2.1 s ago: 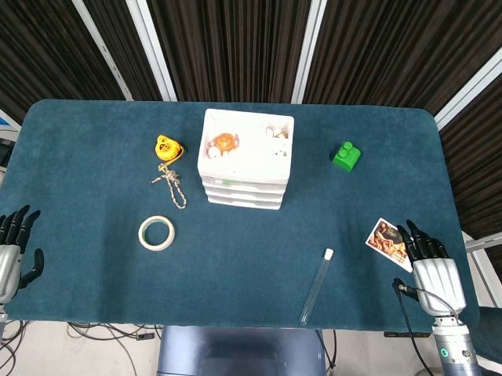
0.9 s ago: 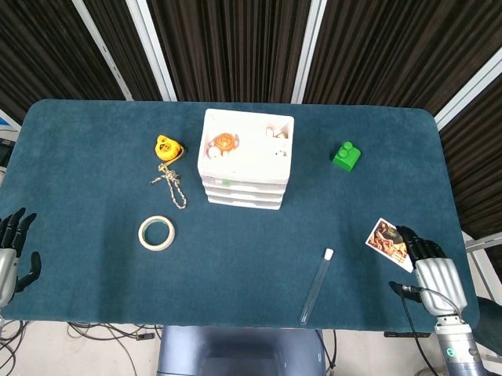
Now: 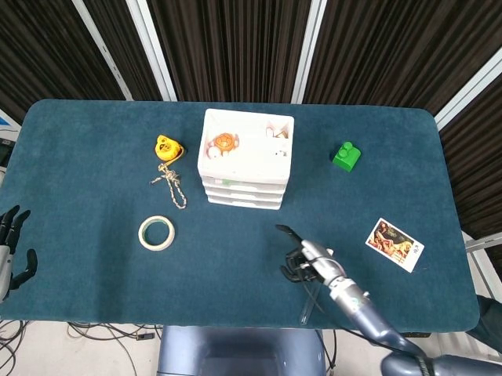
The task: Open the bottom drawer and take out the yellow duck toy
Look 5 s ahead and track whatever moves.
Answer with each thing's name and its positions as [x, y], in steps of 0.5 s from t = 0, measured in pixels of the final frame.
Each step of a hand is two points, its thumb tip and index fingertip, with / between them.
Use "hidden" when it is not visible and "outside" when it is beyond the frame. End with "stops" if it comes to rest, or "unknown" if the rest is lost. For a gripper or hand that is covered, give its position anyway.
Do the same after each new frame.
right robot hand: [282, 267]/[276, 226] [247, 255]/[244, 219] [239, 244]/[240, 212] [236, 237]/[237, 207] [233, 235]/[234, 206] [238, 229]/[239, 203] [236, 228]/[239, 203] [234, 227]/[236, 202] [232, 226]/[234, 202] stops

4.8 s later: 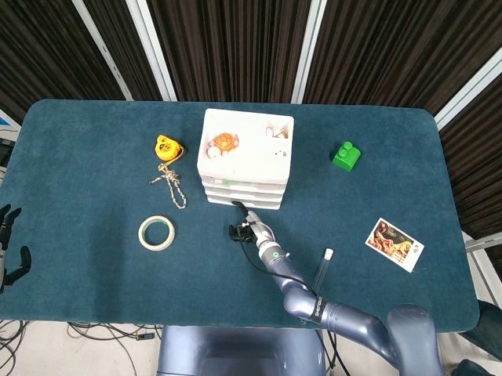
clear plastic drawer: [246, 185] [244, 187] [241, 191] [239, 199] [238, 203] [238, 204] [238, 204] [238, 204] [238, 204] [238, 204] [235, 211]
small yellow duck toy: hidden hidden hidden [240, 201] [239, 204] [239, 204] [239, 204] [239, 204] [239, 204] [239, 204] [236, 215]
right robot hand: [231, 226]/[232, 202] [229, 228]/[229, 205] [228, 233]/[226, 209] [227, 242]/[223, 217] [226, 252]/[218, 229] [228, 256]/[219, 232] [236, 246]/[227, 220] [242, 240]/[233, 214] [243, 242]/[234, 216] [242, 244]/[234, 219] [239, 248]/[229, 230]

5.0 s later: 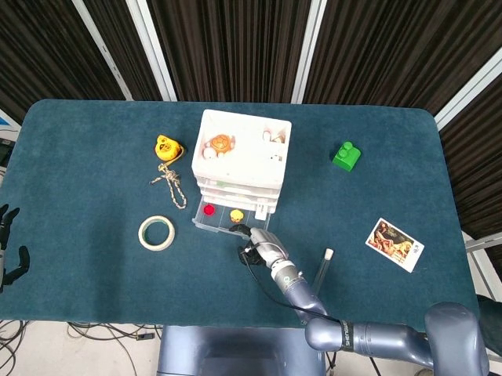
right robot hand: [239, 248]/[229, 230] [241, 254]/[229, 237] [240, 262]/[232, 231] [243, 251]/[233, 213] [243, 238]/[229, 210] [236, 238]/[223, 214] [235, 237]/[222, 214] [233, 241]/[221, 217] [234, 239]/[222, 215] stops

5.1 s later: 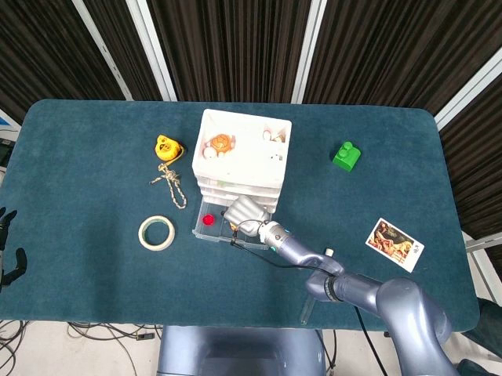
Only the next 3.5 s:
small yellow duck toy: [236, 224] [236, 224] [236, 224] [242, 223] [271, 221] [294, 231] stops
right robot hand: [234, 236]/[224, 215] [234, 237]/[224, 218] [233, 235]/[224, 218] [241, 233]/[232, 215] [272, 231]/[261, 211] [295, 240]/[285, 222] [296, 242]/[285, 222] [308, 244]/[297, 211]

